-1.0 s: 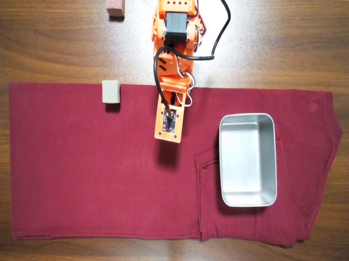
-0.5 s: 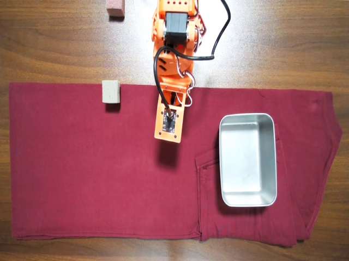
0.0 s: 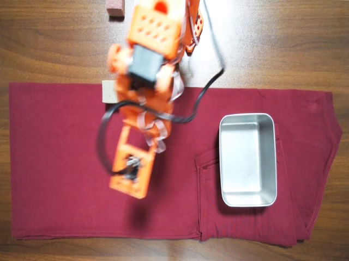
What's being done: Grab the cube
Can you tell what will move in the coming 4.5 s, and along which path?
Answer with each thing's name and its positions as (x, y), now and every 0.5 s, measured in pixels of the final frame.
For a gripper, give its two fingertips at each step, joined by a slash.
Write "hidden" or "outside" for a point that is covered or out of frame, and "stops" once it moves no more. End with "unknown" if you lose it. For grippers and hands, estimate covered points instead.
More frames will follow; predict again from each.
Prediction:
beige cube: (111, 91) (111, 91) (111, 91) hidden hidden hidden hidden (241, 161) stops
orange robot gripper: (140, 128)/(145, 129) (99, 91)/(127, 82) (102, 105)/(125, 107) (125, 114)/(139, 111) (216, 156)/(238, 155) (210, 152)/(239, 150) (204, 149)/(239, 146) (175, 129)/(181, 129) (168, 116)/(172, 116) (167, 114)/(171, 115)

